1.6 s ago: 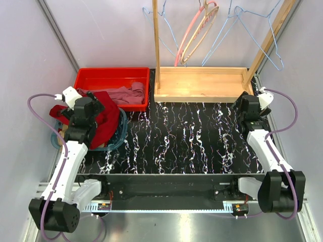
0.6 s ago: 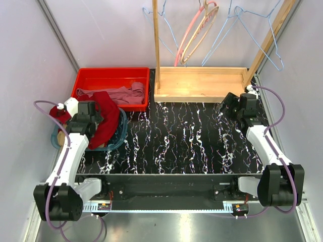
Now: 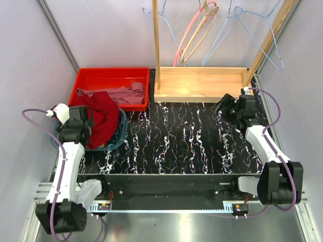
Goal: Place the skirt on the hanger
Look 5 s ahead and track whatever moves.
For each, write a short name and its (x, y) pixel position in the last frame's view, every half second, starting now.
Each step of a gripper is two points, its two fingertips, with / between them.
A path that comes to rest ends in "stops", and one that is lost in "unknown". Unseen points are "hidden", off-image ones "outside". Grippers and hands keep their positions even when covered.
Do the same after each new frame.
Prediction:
red skirt: (93, 119) (94, 113) (97, 106) (109, 102) (135, 113) (179, 124) (192, 130) (193, 130) stops
robot's left gripper: (74, 136)/(84, 125) (80, 131)/(80, 131) (78, 100)/(78, 100) (80, 58)/(80, 58) (134, 63)/(134, 63) (177, 105)/(177, 105) (174, 117)/(174, 117) stops
robot's right gripper: (212, 108)/(223, 116) (213, 106)/(224, 114) (215, 107)/(227, 115) (221, 94)/(234, 102) (222, 96)/(236, 104) (222, 99)/(236, 105) (186, 124)/(199, 124) (174, 133)/(189, 130) (168, 132)/(184, 129) (173, 132)/(183, 130) (185, 127)/(185, 127)

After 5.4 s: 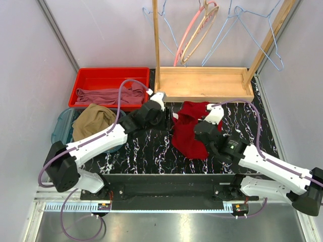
red skirt: (195, 130) (198, 131) (203, 134) (203, 135) (203, 135) (200, 131) (182, 122) (179, 133) (182, 142) stops
robot's left gripper: (165, 122)/(174, 123) (155, 128)/(169, 130) (169, 128)/(178, 129) (174, 139)/(179, 139) (180, 133)/(184, 134) (177, 121)/(177, 121) (150, 93)/(150, 93) (146, 103)/(146, 103) (153, 130)/(153, 130) (155, 123)/(155, 123) (155, 124)/(155, 124)
robot's right gripper: (198, 126)/(198, 126) (208, 143)/(208, 143) (218, 152)/(218, 152) (221, 152)/(221, 152) (221, 152)/(221, 152) (223, 141)/(223, 141) (219, 104)/(219, 104) (212, 105)/(212, 105) (205, 129)/(211, 131) (208, 84)/(227, 88) (217, 43)/(235, 48)

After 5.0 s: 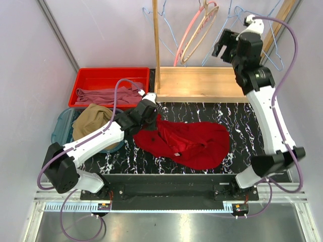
light blue wire hanger: (227, 30) (227, 31) (230, 32) (230, 33) (226, 39) (230, 44) (220, 79) (208, 115) (198, 143) (192, 142) (187, 141)
light blue wire hanger: (261, 34) (261, 34) (264, 33) (263, 31) (273, 36) (272, 35) (271, 36) stops
robot's left gripper: (155, 124)/(155, 124) (155, 124)/(155, 124) (155, 124)/(155, 124) (155, 124)/(155, 124) (155, 124)/(155, 124) (157, 122)/(157, 122) (155, 121)/(155, 121) (156, 127)/(156, 127) (155, 122)/(155, 122) (157, 125)/(157, 125) (164, 128)/(164, 128)
robot's right gripper: (217, 45)/(235, 51) (217, 25)/(231, 29) (227, 35)/(227, 35) (229, 30)/(229, 30) (221, 45)/(221, 45) (226, 42)/(226, 42) (201, 110)/(201, 110) (200, 137)/(200, 137) (200, 151)/(200, 151) (190, 148)/(190, 148) (179, 144)/(179, 144)

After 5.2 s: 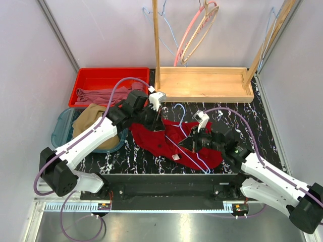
red skirt: (178, 142) (180, 141) (178, 138) (181, 140) (182, 141) (182, 141) (182, 141) (182, 141) (178, 142) (173, 143) (168, 137)
light blue wire hanger: (185, 140) (186, 141) (186, 141) (186, 142) (185, 143) (184, 145) (185, 147) (184, 148) (178, 139) (172, 130) (159, 119)
robot's left gripper: (165, 128)/(165, 128) (162, 125)/(170, 130) (149, 109)/(160, 119) (158, 112)/(166, 122) (163, 115)/(171, 127) (164, 116)/(171, 129) (163, 120)/(170, 135) (170, 133)/(172, 143) (172, 145)/(172, 145) (162, 129)/(162, 130) (151, 117)/(151, 117)
robot's right gripper: (179, 144)/(179, 144) (180, 143)/(180, 143) (180, 142)/(180, 142) (180, 145)/(180, 145) (178, 147)/(178, 147) (177, 151)/(177, 151) (177, 155)/(177, 155) (177, 157)/(177, 157) (178, 159)/(178, 159) (186, 136)/(197, 132) (196, 137)/(209, 135)

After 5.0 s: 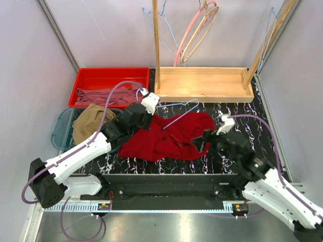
red skirt: (168, 137) (163, 135) (161, 135) (161, 135) (163, 133) (169, 130) (175, 127) (178, 126) (178, 126) (175, 125) (174, 128)
light blue wire hanger: (158, 118) (157, 115) (156, 116) (154, 116) (159, 116) (165, 115) (171, 111) (175, 112) (174, 113) (171, 113) (170, 114)
robot's left gripper: (151, 116)/(151, 116) (150, 114)/(150, 114) (146, 118)/(146, 118) (145, 117)/(145, 117) (148, 118)/(148, 118) (152, 117)/(152, 117) (156, 111)/(156, 111) (163, 113)/(163, 113) (161, 116)/(161, 116) (157, 115)/(157, 115) (158, 115)/(159, 115)
robot's right gripper: (192, 140)/(204, 137) (189, 142)/(197, 141) (195, 125)/(195, 125) (191, 104)/(191, 104) (198, 102)/(198, 102) (205, 100)/(205, 100) (212, 91)/(212, 91) (217, 91)/(217, 91) (206, 97)/(206, 97) (198, 95)/(198, 95) (189, 117)/(189, 117)

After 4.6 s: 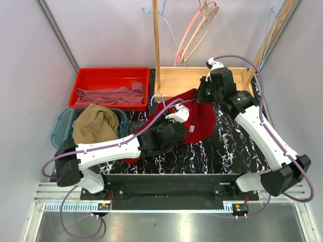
red skirt: (176, 125) (174, 129) (173, 130) (173, 140) (172, 145) (170, 144) (171, 145) (173, 149) (176, 152) (181, 150) (187, 142)
light blue wire hanger: (172, 113) (170, 114) (170, 115) (168, 127) (167, 134) (165, 132) (165, 132) (167, 136) (169, 135) (174, 127) (178, 118)
robot's left gripper: (157, 115)/(157, 115) (159, 114)/(159, 115) (163, 115)/(163, 115) (165, 128)/(165, 128) (163, 133)/(163, 133) (159, 131)/(159, 131) (161, 128)/(161, 128) (165, 134)/(165, 135) (165, 132)/(165, 133) (143, 108)/(159, 123) (150, 101)/(167, 115)
robot's right gripper: (195, 96)/(195, 96) (189, 120)/(189, 120) (186, 122)/(193, 120) (181, 120)/(183, 117) (180, 127)/(182, 124) (188, 120)/(194, 117) (181, 121)/(184, 108) (171, 128)/(172, 118) (169, 133)/(169, 133) (175, 124)/(175, 124) (180, 108)/(180, 108)

